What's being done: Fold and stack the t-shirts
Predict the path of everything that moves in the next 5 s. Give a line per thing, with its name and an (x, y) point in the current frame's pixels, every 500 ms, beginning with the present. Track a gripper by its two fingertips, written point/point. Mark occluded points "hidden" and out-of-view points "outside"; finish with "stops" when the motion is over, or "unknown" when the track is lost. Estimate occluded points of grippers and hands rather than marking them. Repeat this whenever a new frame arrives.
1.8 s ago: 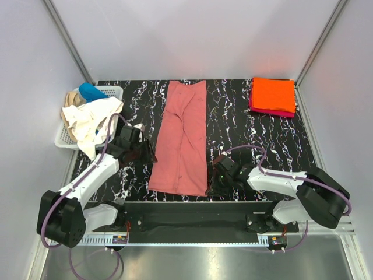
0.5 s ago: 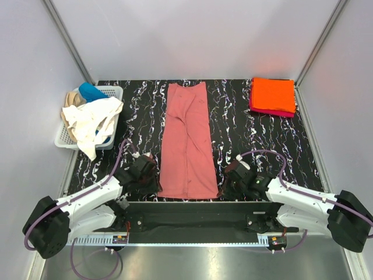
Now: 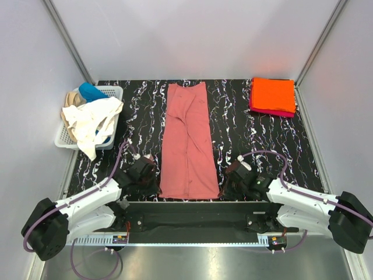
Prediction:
salmon pink t-shirt: (188, 145) (191, 148) (189, 137) (188, 127) (188, 122) stops
robot's left gripper: (161, 192)/(161, 192) (168, 195)/(168, 195) (171, 169)/(171, 169) (171, 133)/(171, 133) (168, 121)/(168, 121) (166, 114)/(166, 114) (158, 116)/(162, 114) (173, 117)/(176, 116) (170, 112)/(173, 111) (158, 126)/(166, 123) (159, 145)/(167, 143)
robot's right gripper: (219, 196)/(219, 196) (224, 193)/(224, 193) (211, 165)/(211, 165) (208, 133)/(208, 133) (207, 120)/(207, 120) (206, 111)/(206, 111) (207, 109)/(212, 109) (208, 119)/(211, 119) (213, 130)/(219, 131) (210, 141)/(219, 142) (208, 141)/(216, 142)

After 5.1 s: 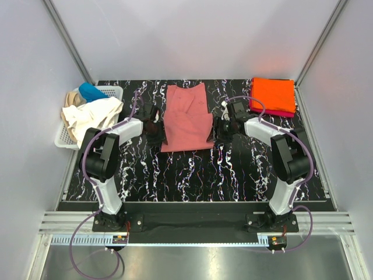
salmon pink t-shirt: (187, 120) (187, 123) (186, 137) (186, 138) (186, 138) (186, 137) (185, 137) stops
robot's left gripper: (160, 145)/(167, 143) (164, 148)/(164, 148) (158, 166)/(164, 165) (159, 137)/(163, 135) (161, 140)/(165, 138) (161, 140)/(165, 138) (161, 140)/(165, 138) (162, 139)/(164, 138) (162, 134)/(162, 134) (156, 138)/(161, 135) (154, 144)/(160, 142)
robot's right gripper: (208, 141)/(215, 143) (210, 149)/(210, 149) (214, 162)/(220, 164) (208, 136)/(214, 138) (206, 134)/(211, 134) (208, 134)/(208, 134) (201, 130)/(201, 130) (205, 132)/(205, 132) (204, 131)/(206, 131) (205, 128)/(211, 130) (213, 147)/(220, 152)

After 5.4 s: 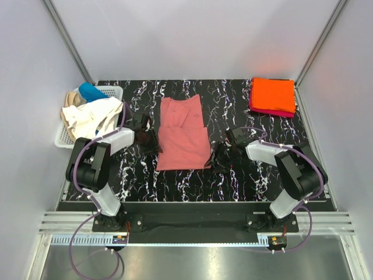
salmon pink t-shirt: (183, 135) (183, 135) (183, 135) (184, 141) (190, 148) (188, 140) (188, 124) (186, 110) (185, 106) stops
robot's left gripper: (157, 153)/(162, 151) (150, 163)/(158, 160) (155, 169)/(162, 166) (162, 172)/(162, 172) (170, 178)/(170, 178) (166, 158)/(166, 158) (164, 116)/(164, 116) (164, 93)/(164, 93) (160, 87)/(169, 79) (153, 92)/(166, 87) (154, 105)/(164, 102)
robot's right gripper: (205, 166)/(213, 171) (207, 168)/(207, 168) (207, 169)/(207, 169) (212, 170)/(212, 170) (222, 170)/(222, 170) (217, 152)/(217, 152) (212, 116)/(212, 116) (204, 92)/(204, 92) (208, 87)/(212, 91) (203, 103)/(208, 106) (201, 112)/(208, 114)

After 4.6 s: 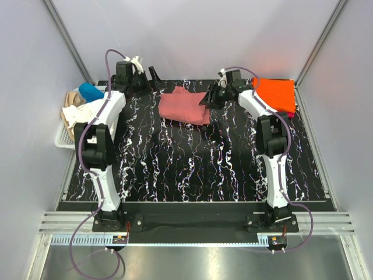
salmon pink t-shirt: (185, 107) (185, 107) (186, 109) (189, 116) (192, 120) (192, 120) (192, 120) (192, 120) (192, 120) (195, 116) (196, 115)
robot's left gripper: (152, 92)/(165, 87) (155, 108)/(165, 105) (165, 118)/(166, 117) (165, 127)/(174, 124) (160, 112)/(169, 111) (165, 109)/(172, 109) (170, 107)/(170, 107) (165, 107)/(171, 107) (167, 107)/(167, 107) (169, 93)/(171, 93) (166, 106)/(172, 106)
robot's right gripper: (200, 105)/(206, 108) (201, 112)/(208, 114) (200, 113)/(204, 114) (209, 129)/(214, 130) (212, 106)/(218, 106) (208, 102)/(213, 101) (208, 105)/(213, 104) (208, 105)/(213, 104) (209, 105)/(210, 105) (210, 96)/(210, 96) (211, 97)/(211, 97)

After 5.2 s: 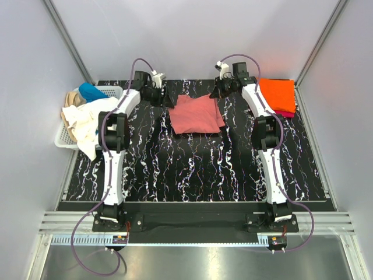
salmon pink t-shirt: (196, 115) (196, 113) (194, 108) (194, 130) (195, 136) (195, 136) (196, 135) (197, 130) (198, 126) stops
robot's left gripper: (168, 107)/(174, 107) (173, 105)/(173, 105) (172, 96)/(172, 96) (167, 158)/(171, 159) (157, 155)/(168, 155) (170, 125)/(177, 125) (179, 118)/(182, 117) (180, 102)/(184, 100) (172, 99)/(178, 97) (179, 123)/(186, 123) (182, 122)/(184, 122)
robot's right gripper: (211, 97)/(211, 97) (211, 97)/(211, 97) (215, 90)/(215, 90) (210, 153)/(213, 153) (226, 158)/(234, 160) (219, 140)/(226, 141) (209, 118)/(209, 118) (217, 98)/(217, 98) (225, 103)/(232, 107) (228, 125)/(236, 129) (223, 131)/(230, 133)

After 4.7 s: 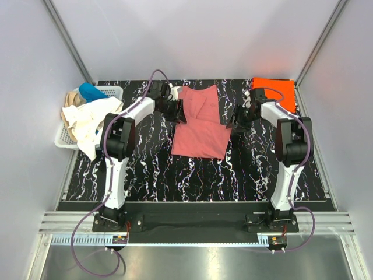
salmon pink t-shirt: (200, 124) (200, 124) (199, 123) (199, 130) (200, 139) (200, 141) (201, 133) stops
robot's left gripper: (181, 122)/(186, 122) (183, 121)/(183, 121) (183, 124)/(183, 124) (173, 152)/(173, 152) (164, 169)/(173, 169) (177, 130)/(182, 130) (182, 121)/(187, 120) (170, 122)/(176, 121) (159, 157)/(167, 154) (166, 152)/(172, 150) (179, 156)/(179, 156)
robot's right gripper: (227, 128)/(234, 131) (225, 131)/(229, 133) (225, 128)/(225, 128) (230, 151)/(230, 151) (230, 171)/(237, 176) (219, 131)/(220, 131) (215, 122)/(215, 122) (217, 123)/(218, 124) (204, 156)/(204, 156) (205, 161)/(205, 161) (206, 170)/(206, 170)

